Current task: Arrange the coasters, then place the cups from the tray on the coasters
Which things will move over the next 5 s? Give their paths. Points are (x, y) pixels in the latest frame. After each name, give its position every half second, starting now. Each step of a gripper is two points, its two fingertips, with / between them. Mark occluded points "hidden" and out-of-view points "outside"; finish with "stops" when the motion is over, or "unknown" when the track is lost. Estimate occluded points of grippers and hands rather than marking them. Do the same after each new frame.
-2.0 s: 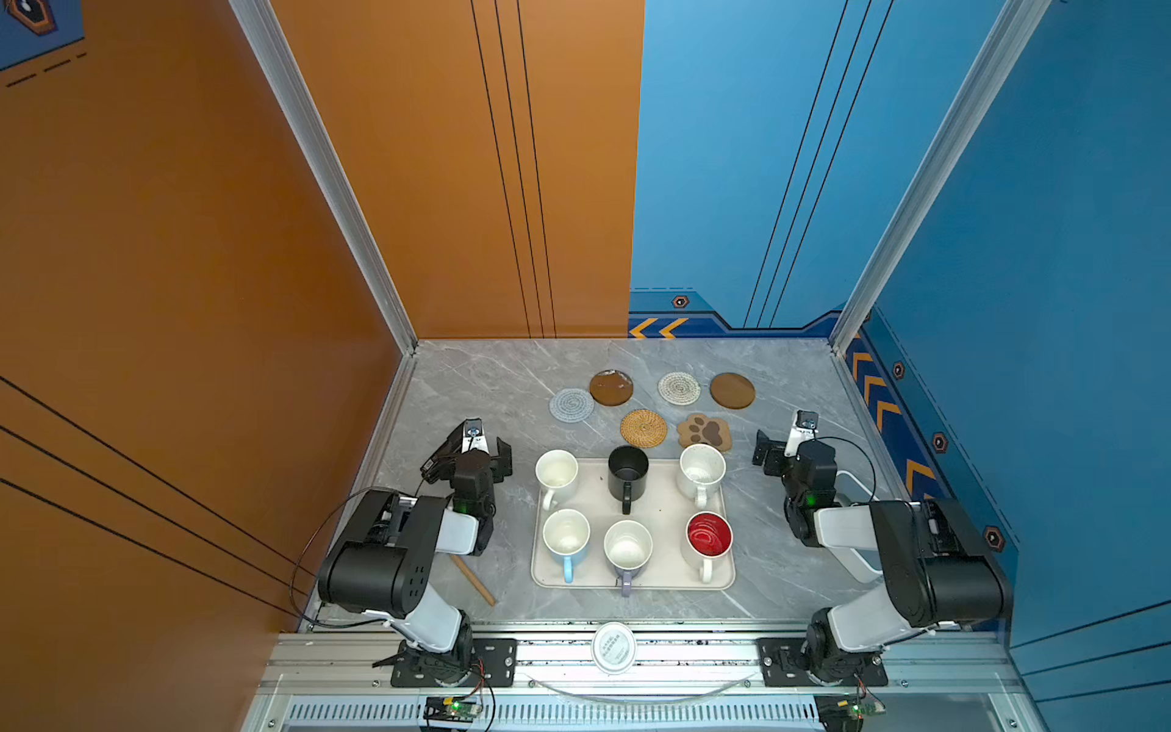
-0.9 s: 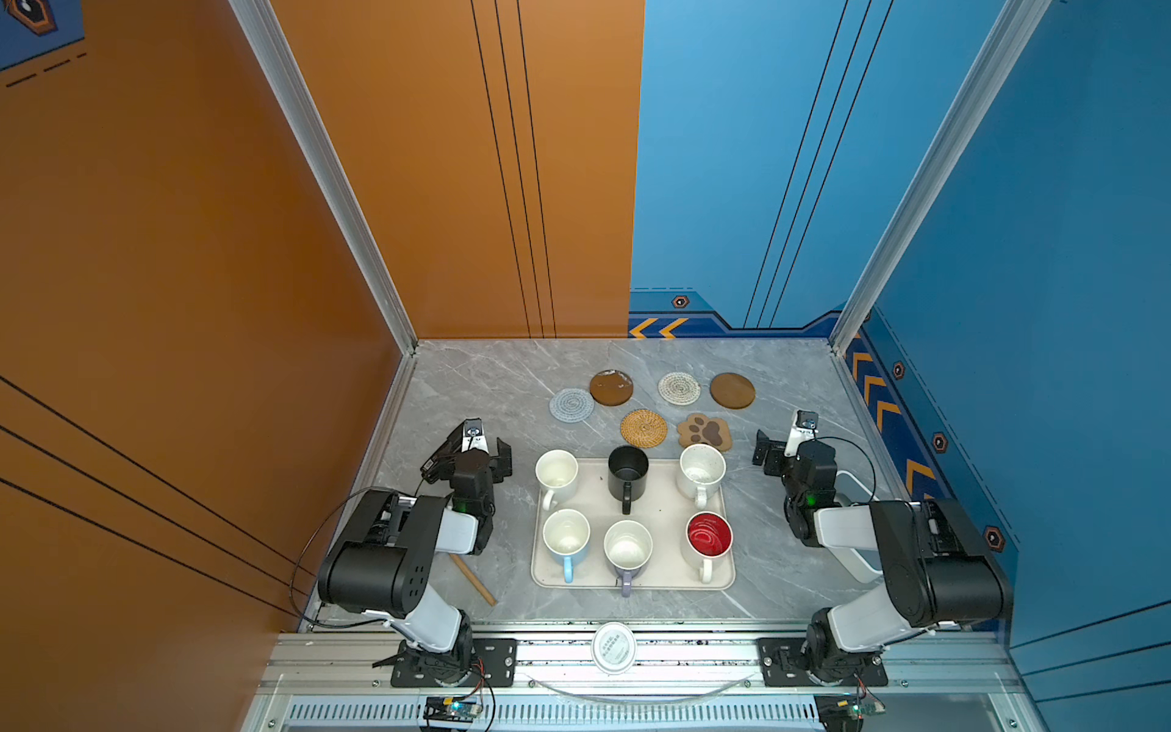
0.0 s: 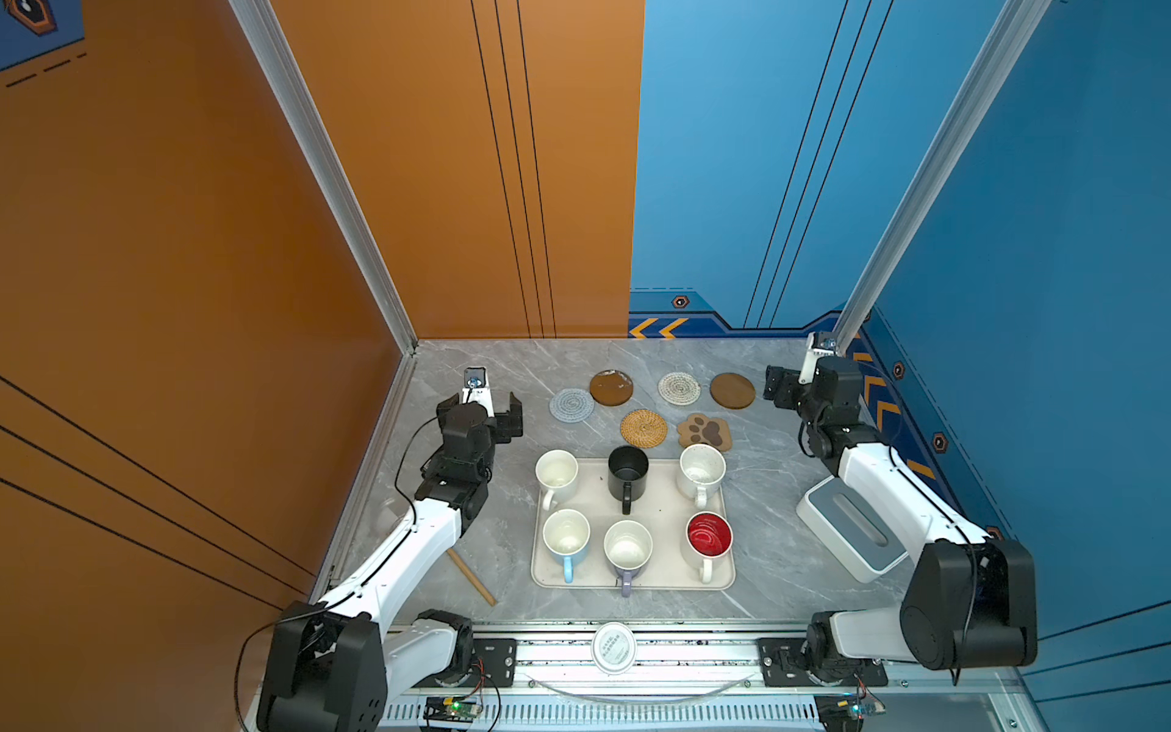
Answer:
paw-shaped cork coaster: (704, 432) (704, 432) (704, 432) (704, 432) (705, 432) (706, 432) (708, 433) (710, 435) (715, 436) (727, 439) (731, 439)
robot's left gripper: (461, 396)/(511, 396) (492, 400)/(539, 398) (515, 408)/(559, 405) (520, 407)/(563, 403) (521, 407)/(564, 404) (524, 408)/(566, 405) (526, 407)/(569, 405) (527, 406)/(569, 403) (530, 405)/(572, 402) stops
robot's right gripper: (770, 370)/(813, 376) (696, 397)/(732, 394) (683, 422)/(718, 418) (684, 435)/(713, 433) (691, 434)/(719, 434) (709, 438)/(737, 440) (688, 406)/(718, 406) (682, 430)/(709, 427) (686, 432)/(714, 429) (708, 432)/(736, 431) (718, 430)/(746, 431)

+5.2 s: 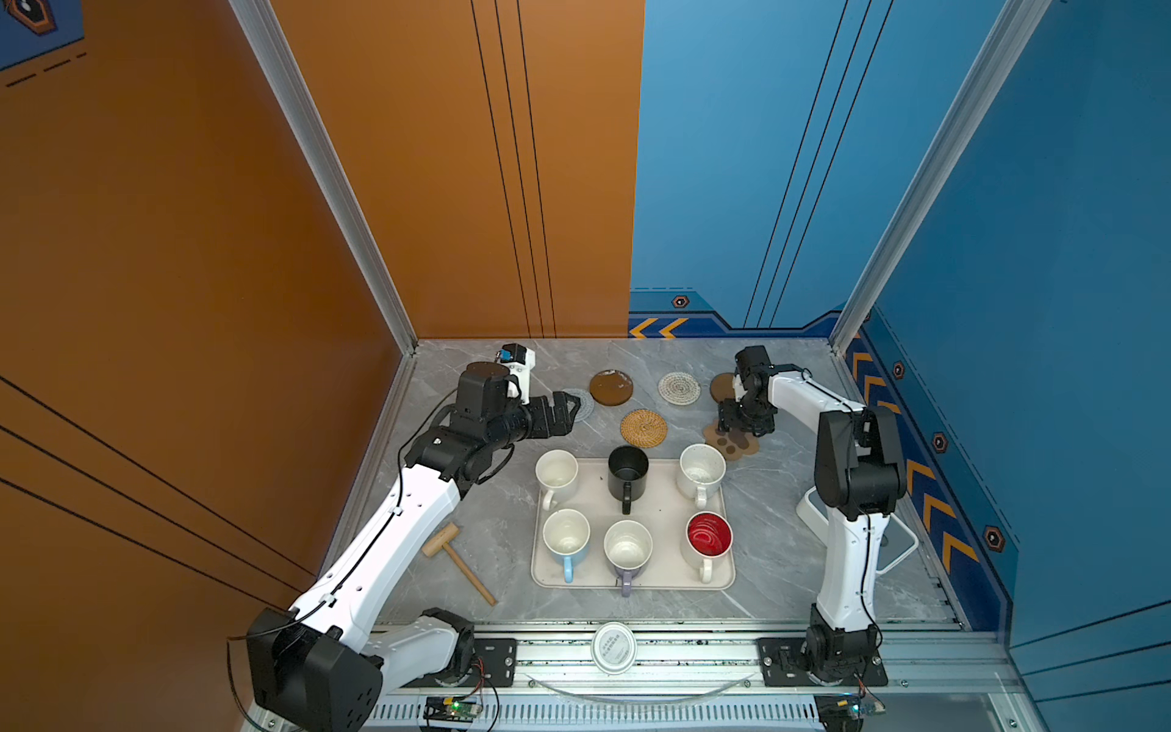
white patterned round coaster: (679, 388) (679, 388) (679, 388) (678, 389) (679, 396) (681, 412) (683, 425) stops
robot's right gripper: (723, 429)/(751, 430) (728, 421)/(757, 423) (707, 386)/(715, 387) (680, 381)/(688, 382) (679, 396)/(680, 397) (687, 414)/(687, 414) (689, 429)/(689, 429) (689, 424)/(690, 424) (692, 371)/(716, 371) stops

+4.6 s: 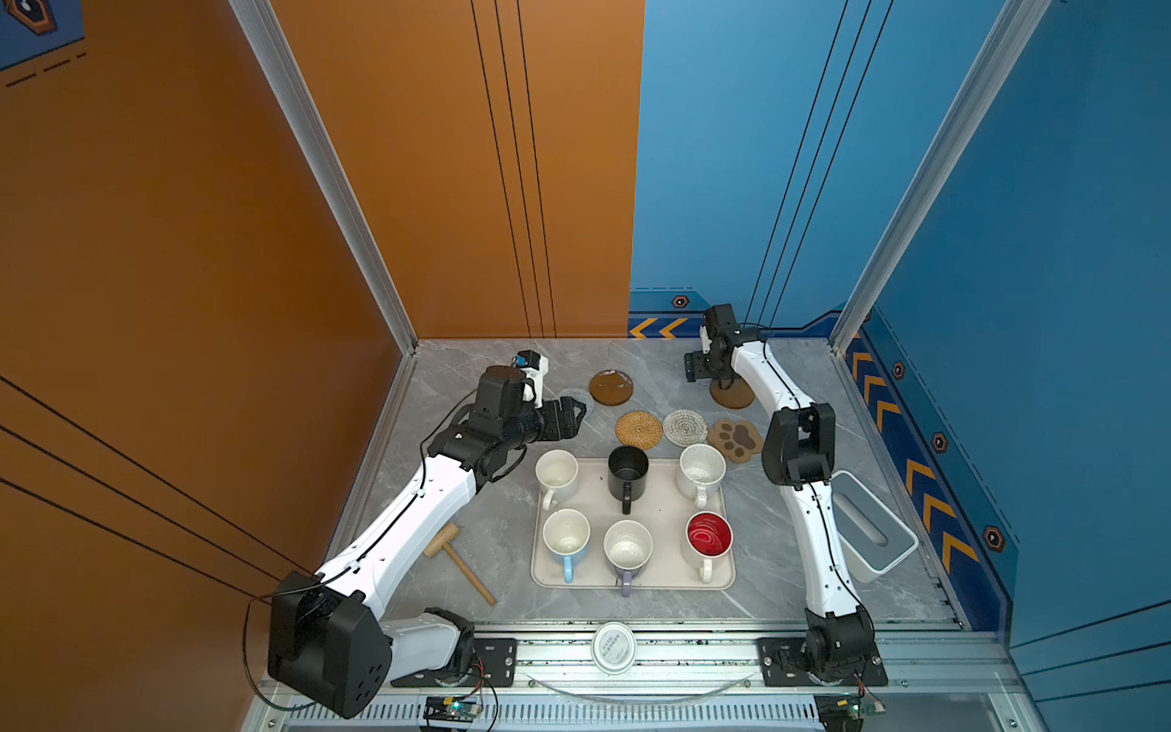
matte brown wooden coaster: (732, 390) (732, 390) (732, 390) (732, 390) (742, 393) (758, 402) (772, 410) (781, 417) stops
robot's right gripper: (689, 374)/(721, 371) (686, 377)/(720, 372) (694, 378)/(729, 373) (701, 379)/(736, 372) (721, 385)/(754, 381) (737, 399)/(769, 397) (752, 409)/(784, 410) (763, 424)/(795, 427) (761, 412)/(792, 417) (757, 383)/(772, 387) (757, 388)/(770, 391)

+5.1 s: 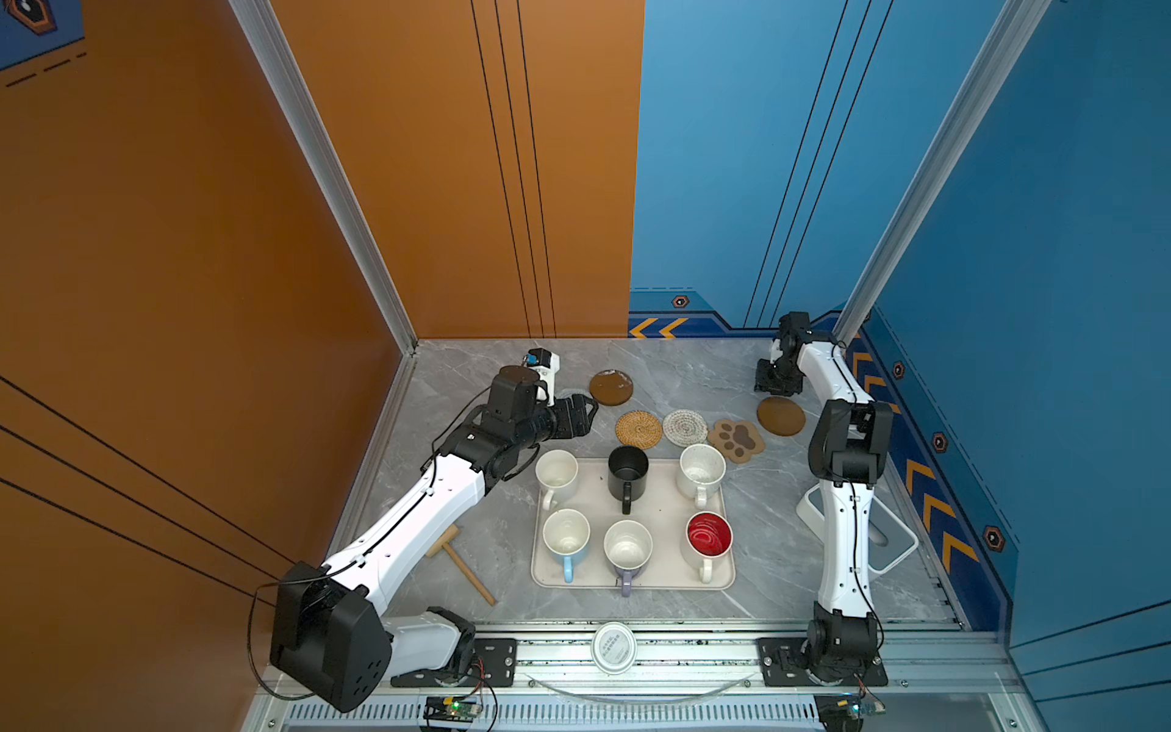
robot's left gripper: (565, 407)/(598, 406) (563, 404)/(596, 403) (560, 400)/(594, 399) (561, 399)/(595, 398) (589, 367)/(615, 367) (603, 356)/(629, 357) (606, 361)/(632, 361) (606, 362)/(632, 362) (607, 373)/(634, 373) (601, 382)/(624, 380) (598, 390)/(622, 387)
robot's right gripper: (758, 389)/(771, 392) (758, 397)/(771, 400) (762, 407)/(773, 409) (762, 403)/(770, 405) (737, 378)/(746, 380) (720, 394)/(733, 395) (745, 406)/(762, 408) (772, 424)/(793, 426) (776, 429)/(798, 431) (765, 433)/(786, 436) (709, 401)/(724, 403)

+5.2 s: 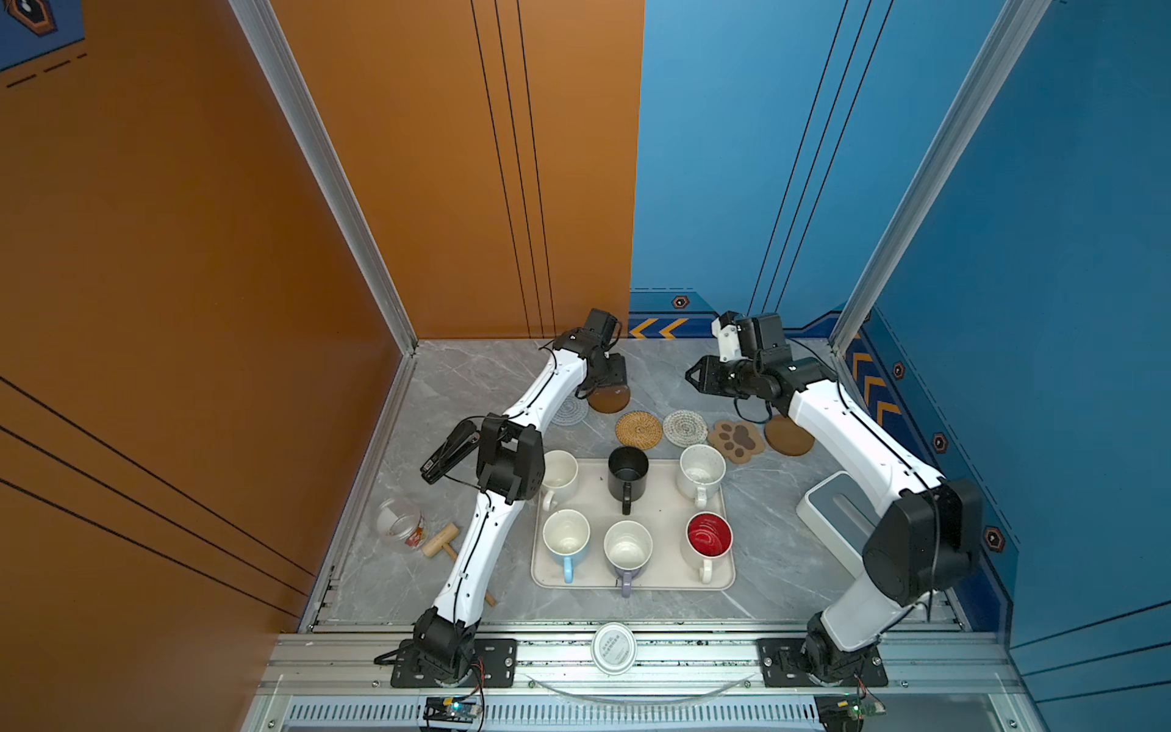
glossy brown round coaster: (608, 393) (608, 393) (608, 393) (608, 393) (606, 393) (602, 395) (599, 409) (597, 417) stops
robot's left gripper: (597, 381)/(622, 377) (572, 353)/(581, 349) (575, 374)/(583, 371) (576, 379)/(584, 375) (580, 377)/(587, 372) (588, 379)/(594, 376) (592, 389)/(598, 386) (590, 395)/(596, 392) (586, 402)/(592, 400) (579, 381)/(586, 378) (555, 387)/(562, 384)
robot's right gripper: (688, 375)/(701, 377) (647, 372)/(647, 372) (637, 381)/(637, 381) (638, 391)/(638, 391) (634, 392)/(634, 392) (626, 396)/(626, 396) (624, 401)/(624, 401) (620, 407)/(620, 407) (619, 410)/(619, 410) (622, 392)/(623, 392) (635, 395)/(636, 395)

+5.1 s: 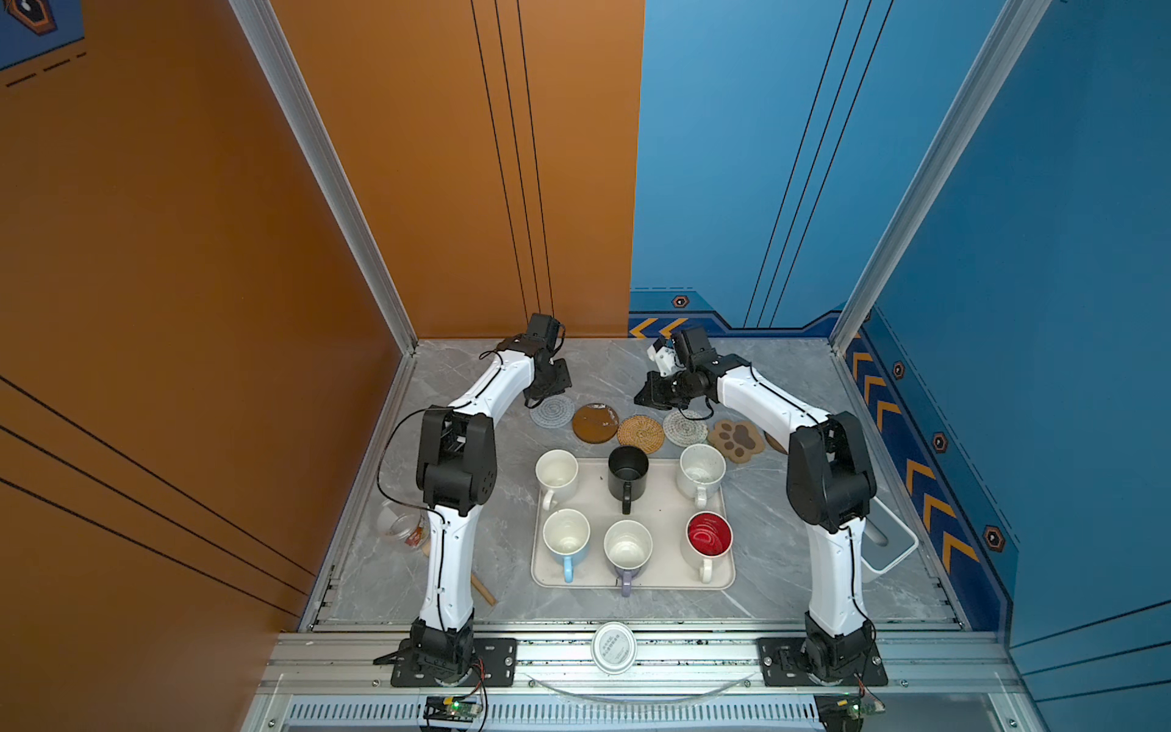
robot's left gripper: (552, 390)/(559, 388) (544, 412)/(550, 410) (537, 420)/(543, 418) (533, 424)/(540, 423) (530, 421)/(537, 419) (527, 387)/(536, 385) (569, 384)/(594, 382) (578, 389)/(609, 390) stops
robot's right gripper: (636, 400)/(636, 400) (649, 403)/(649, 403) (654, 413)/(654, 413) (657, 408)/(658, 408) (656, 408)/(656, 408) (671, 408)/(686, 408) (699, 476)/(727, 472) (696, 501)/(720, 500) (689, 502)/(711, 502) (694, 499)/(708, 500) (699, 497)/(708, 498)

